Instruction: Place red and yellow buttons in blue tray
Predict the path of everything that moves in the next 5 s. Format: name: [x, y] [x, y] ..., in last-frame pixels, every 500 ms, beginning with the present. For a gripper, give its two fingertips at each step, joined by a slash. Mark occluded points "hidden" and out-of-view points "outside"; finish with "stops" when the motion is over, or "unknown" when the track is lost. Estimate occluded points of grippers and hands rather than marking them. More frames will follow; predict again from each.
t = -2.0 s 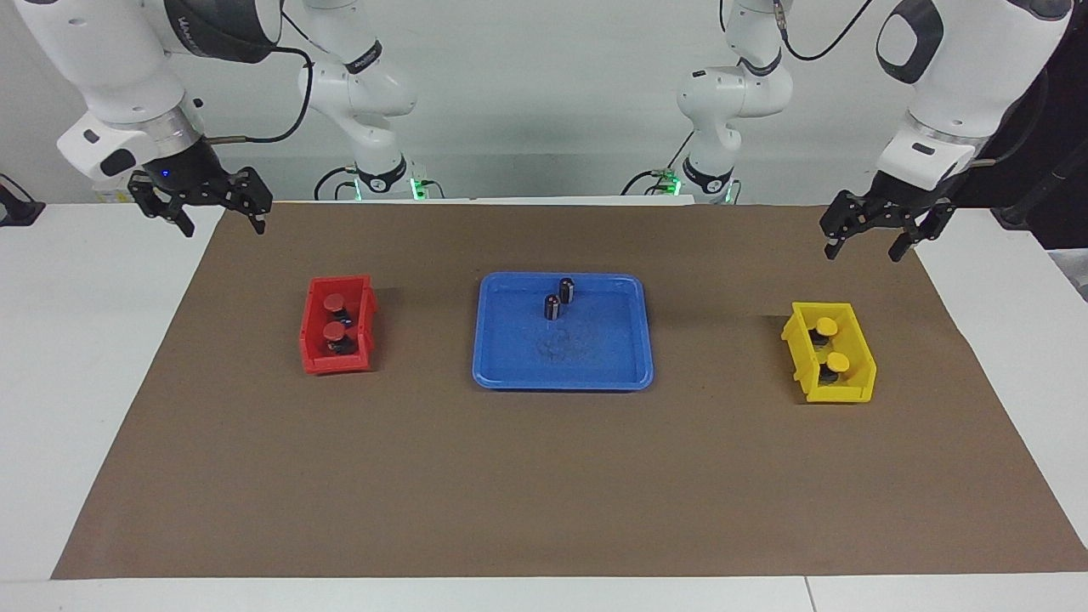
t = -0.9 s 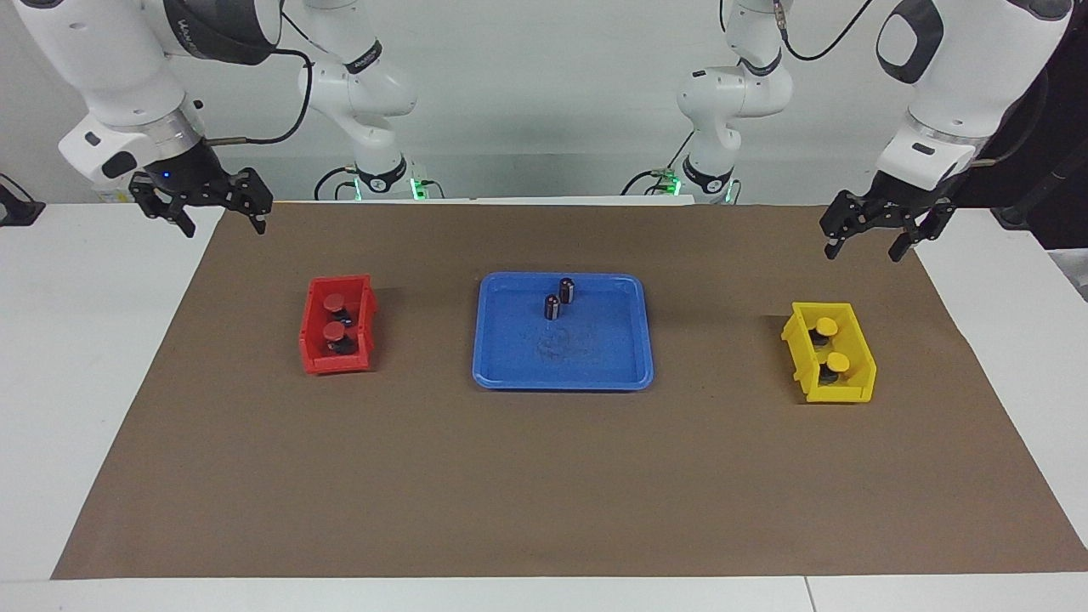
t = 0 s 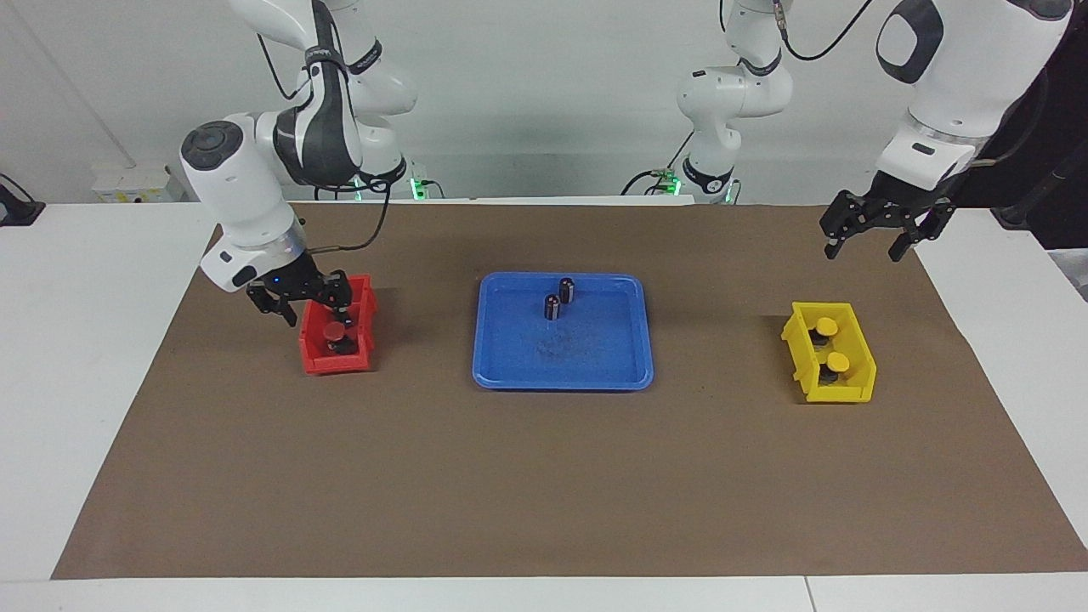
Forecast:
red push button: [338, 337] [338, 337] [338, 337] [338, 337] [335, 330] [361, 320] [514, 331] [551, 345] stops
robot's left gripper: [834, 255]/[894, 256] [834, 255]/[894, 256] [834, 255]/[894, 256] [851, 251]/[911, 250] [849, 265]/[910, 267] [855, 254]/[916, 254] [841, 334]/[890, 335] [836, 359]/[871, 358] [830, 362]/[864, 361] [827, 363]/[860, 362] [829, 369]/[850, 368]
robot's right gripper: [294, 324]/[340, 320] [305, 337]/[346, 335] [312, 339]/[348, 337] [317, 339]/[348, 337] [314, 336]/[336, 334] [337, 318]/[362, 317] [508, 335]/[530, 337] [539, 345]/[560, 347] [541, 344]/[562, 346] [490, 329]/[542, 334] [320, 289]/[373, 290]

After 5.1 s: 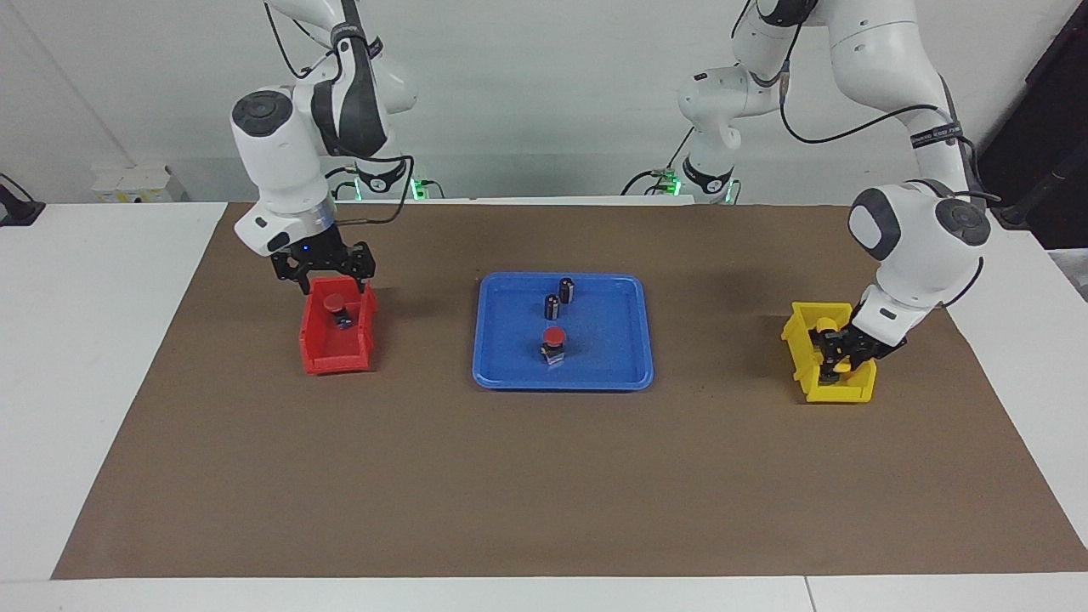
red push button: [338, 309] [338, 309] [338, 309] [337, 309] [331, 301] [409, 309] [473, 331] [510, 343] stops
yellow push button: [833, 367] [838, 348] [652, 339] [595, 335] stops
robot's left gripper: [830, 368]/[851, 368] [830, 341]/[855, 340] [623, 332]/[644, 329] [587, 335]/[607, 332] [578, 334]/[620, 326] [740, 301]/[794, 297] [859, 288]/[913, 290] [838, 326]/[874, 327] [820, 329]/[854, 330] [819, 333]/[839, 333] [835, 304]/[859, 304]
robot's right gripper: [311, 291]/[362, 290] [306, 300]/[343, 298] [316, 310]/[349, 308] [325, 312]/[351, 310] [317, 300]/[338, 299] [397, 308]/[419, 308] [492, 344]/[513, 345] [499, 347]/[519, 348] [462, 342]/[511, 346] [339, 289]/[396, 298] [236, 246]/[298, 251]

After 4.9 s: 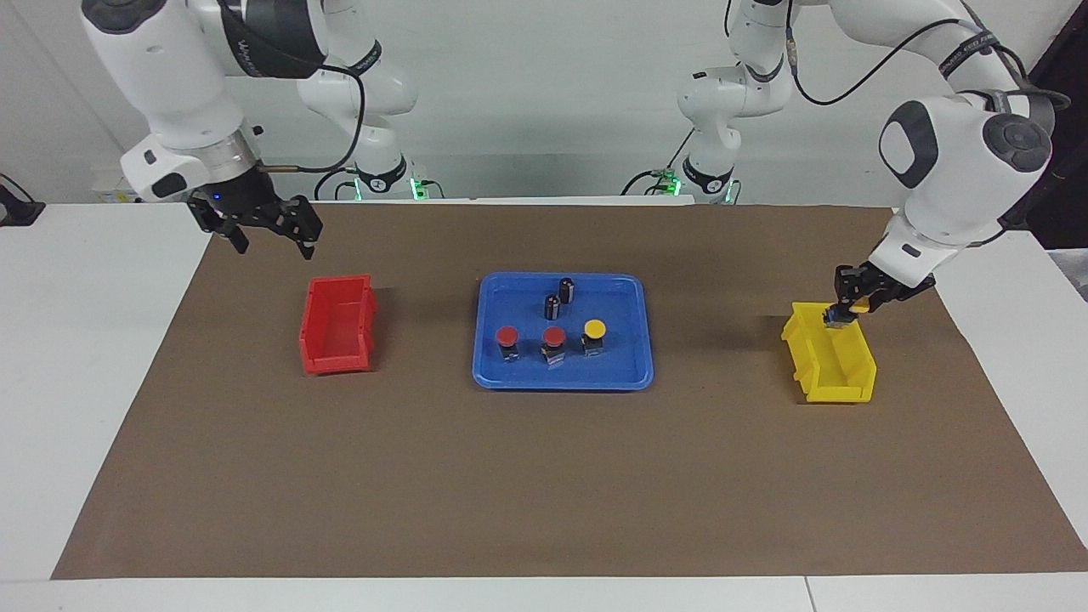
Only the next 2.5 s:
yellow push button: [845, 313] [667, 316] [639, 320] [632, 331] stops
robot's left gripper: [845, 308]/[868, 308] [658, 315]/[679, 314] [626, 317]/[647, 316] [625, 330]/[645, 329] [626, 326]/[650, 325] [680, 298]/[733, 298]
robot's right gripper: [249, 250]/[310, 256] [207, 224]/[268, 229] [184, 219]/[246, 222] [191, 221]/[254, 222] stops

